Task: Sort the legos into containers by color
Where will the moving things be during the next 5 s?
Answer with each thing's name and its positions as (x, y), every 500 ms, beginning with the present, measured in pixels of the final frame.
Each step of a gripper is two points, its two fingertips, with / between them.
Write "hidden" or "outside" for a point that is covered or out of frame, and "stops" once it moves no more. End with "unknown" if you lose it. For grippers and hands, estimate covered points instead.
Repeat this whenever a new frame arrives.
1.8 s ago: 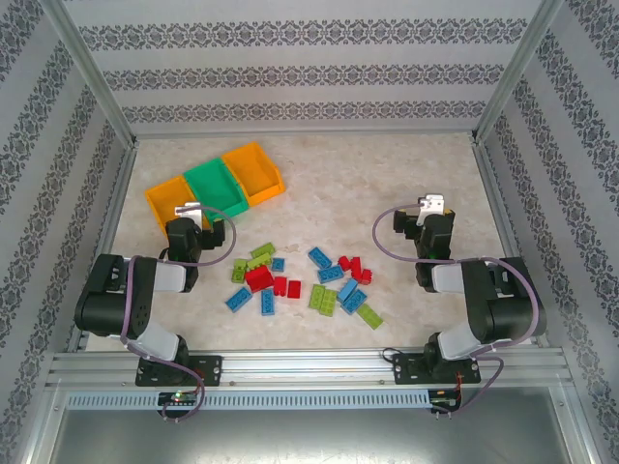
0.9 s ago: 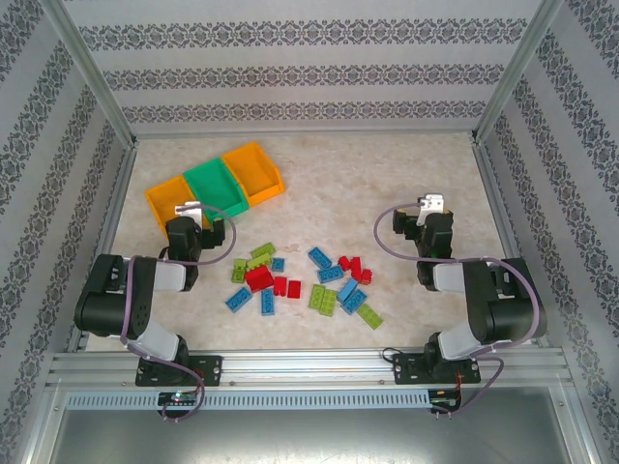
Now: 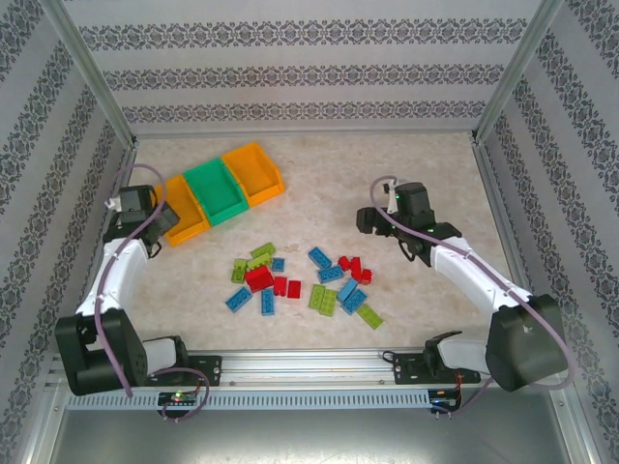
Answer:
orange bin: (178, 209) (178, 209) (179, 209) (229, 205) (261, 203) stops
green bin: (216, 190) (216, 190) (212, 187) (267, 193) (303, 198) stops
orange bin: (252, 173) (252, 173) (246, 165) (306, 180) (345, 192) (349, 194) stops
long blue brick: (320, 257) (320, 257) (320, 257) (320, 257) (320, 257) hidden hidden hidden hidden (304, 201) (304, 201)
robot's left gripper: (136, 237)/(166, 215) (152, 239)/(173, 223) (169, 233)/(172, 231) (221, 220)/(223, 220) (244, 223)/(247, 223) (243, 222)/(252, 222) (227, 222)/(247, 222) (223, 226)/(243, 225) (219, 228)/(240, 228) (224, 236)/(248, 237) (231, 234)/(257, 237)
robot's right gripper: (363, 216)/(392, 216) (355, 228)/(384, 228) (356, 231)/(387, 231) (359, 237)/(390, 238) (335, 257)/(361, 250) (313, 260)/(333, 248) (312, 265)/(327, 255) (314, 254)/(323, 249) (313, 202)/(322, 200) (299, 193)/(322, 193) (333, 226)/(356, 226)

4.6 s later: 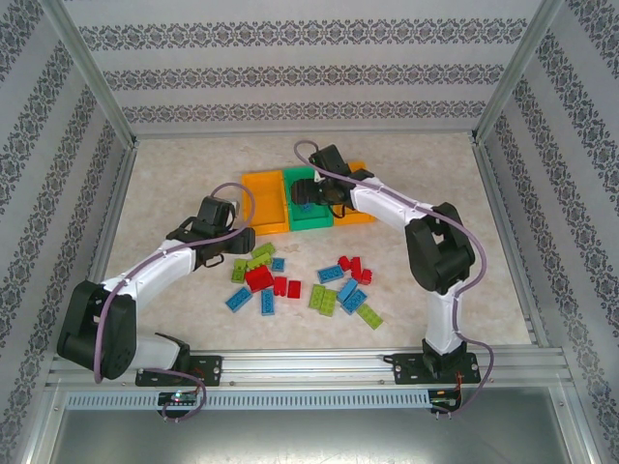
small red brick: (366, 276) (367, 276) (368, 275) (369, 275) (370, 274) (372, 273) (373, 273) hidden hidden hidden (353, 194)
robot's left gripper: (225, 236)/(249, 238) (234, 233)/(260, 237) (240, 234)/(267, 239) (241, 235)/(268, 240) (241, 236)/(268, 241) (242, 236)/(269, 242) (242, 236)/(269, 242) (244, 237)/(271, 243) (249, 236)/(276, 244) (249, 235)/(277, 243) (250, 235)/(281, 245)
robot's right gripper: (298, 195)/(322, 195) (345, 241)/(369, 241) (365, 271)/(386, 273) (370, 269)/(389, 273) (369, 267)/(388, 270) (369, 272)/(386, 275) (374, 269)/(382, 270) (361, 213)/(369, 214) (347, 188)/(364, 191) (342, 224)/(364, 226) (350, 266)/(370, 267)

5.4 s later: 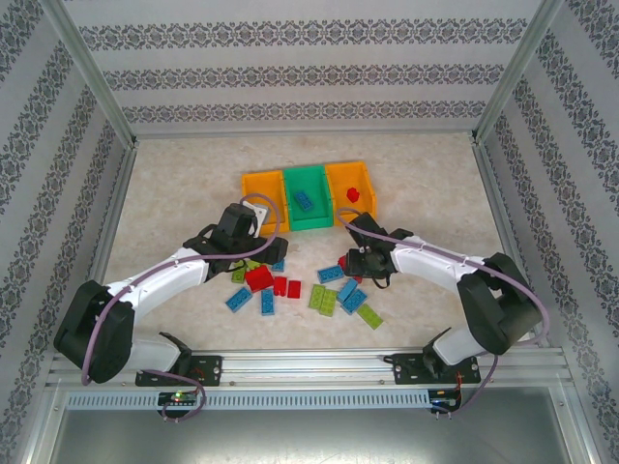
long red brick: (357, 272) hidden hidden (344, 203) stops
long green brick: (258, 261) (258, 261) (258, 261) (258, 261) hidden hidden hidden hidden hidden hidden (266, 212)
robot's left gripper: (251, 235)/(282, 245) (252, 234)/(282, 244) (251, 233)/(282, 242) (240, 246)/(273, 251) (245, 253)/(269, 260) (254, 256)/(270, 263) (258, 259)/(271, 265) (262, 258)/(269, 261) (264, 241)/(271, 243) (269, 202)/(275, 203) (257, 198)/(266, 199)
robot's right gripper: (352, 269)/(367, 270) (363, 263)/(371, 264) (355, 191)/(362, 192) (345, 188)/(360, 191) (344, 192)/(365, 195) (344, 192)/(365, 196) (344, 193)/(366, 197) (345, 193)/(367, 197) (347, 191)/(370, 195) (351, 225)/(374, 227) (336, 256)/(356, 253)

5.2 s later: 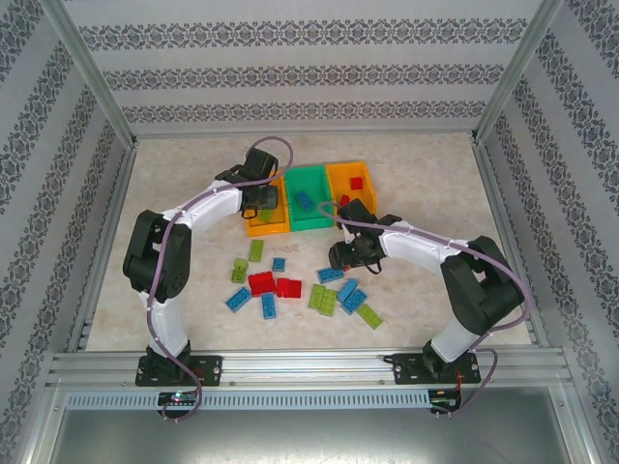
small red brick: (344, 263) hidden hidden hidden (358, 202) stops
long green brick: (256, 250) (256, 250) (256, 250) (256, 250) (256, 250) (256, 250) (256, 250) hidden hidden hidden (259, 215)
robot's left gripper: (255, 199)/(270, 199) (249, 198)/(270, 198) (240, 213)/(265, 214) (226, 231)/(259, 231) (232, 239)/(263, 242) (243, 243)/(268, 245) (248, 249)/(263, 250) (251, 248)/(260, 249) (259, 215)/(269, 215) (262, 199)/(275, 200) (250, 201)/(279, 202)
robot's right gripper: (337, 263)/(356, 259) (343, 264)/(353, 262) (352, 237)/(360, 237) (352, 191)/(359, 192) (347, 190)/(362, 194) (347, 187)/(370, 194) (357, 203)/(382, 208) (349, 226)/(375, 230) (326, 246)/(353, 251) (311, 273)/(340, 276) (311, 273)/(336, 276)

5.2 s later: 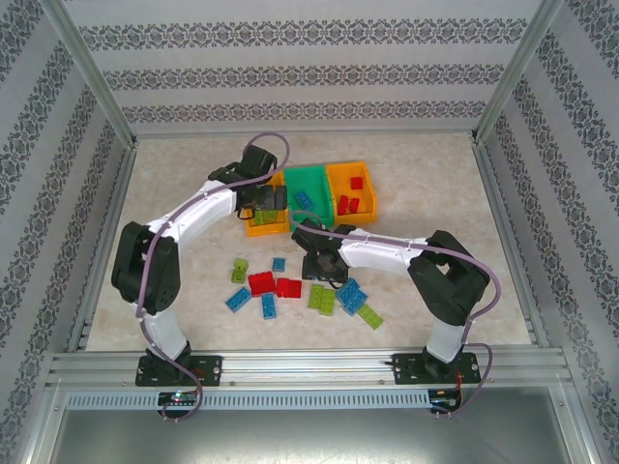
long blue brick: (322, 276) hidden hidden hidden (308, 209) stops
small green brick: (241, 264) (241, 264) hidden hidden hidden hidden hidden (264, 211) (261, 212) stops
robot's left gripper: (244, 200)/(277, 200) (233, 214)/(267, 215) (222, 242)/(256, 242) (221, 261)/(253, 261) (229, 266)/(252, 266) (237, 263)/(249, 263) (241, 245)/(251, 246) (257, 199)/(269, 200) (241, 196)/(273, 194) (214, 205)/(246, 195) (202, 214)/(234, 203)
robot's right gripper: (313, 274)/(334, 276) (310, 251)/(331, 254) (306, 203)/(327, 205) (302, 197)/(326, 200) (301, 195)/(327, 198) (312, 201)/(340, 205) (337, 229)/(365, 232) (319, 254)/(347, 256) (280, 254)/(307, 257) (270, 257)/(293, 259) (276, 264)/(288, 265)

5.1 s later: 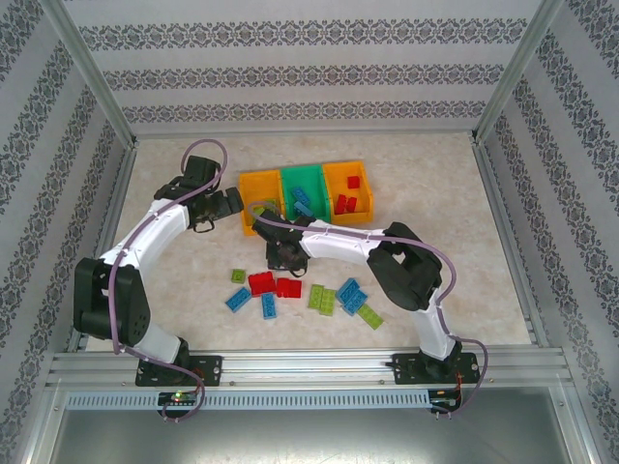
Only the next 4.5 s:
small blue brick: (279, 264) hidden hidden (315, 195) stops
robot's left gripper: (201, 216)/(234, 205) (201, 234)/(233, 224) (207, 242)/(239, 233) (214, 257)/(246, 251) (216, 283)/(246, 278) (217, 287)/(243, 282) (218, 286)/(239, 282) (220, 284)/(233, 282) (219, 277)/(243, 274) (227, 271)/(246, 267)
robot's right gripper: (278, 263)/(288, 264) (303, 213)/(313, 215) (299, 189)/(323, 192) (317, 213)/(347, 213) (348, 228)/(379, 231) (347, 227)/(378, 231) (350, 260)/(380, 260) (351, 266)/(381, 268) stops

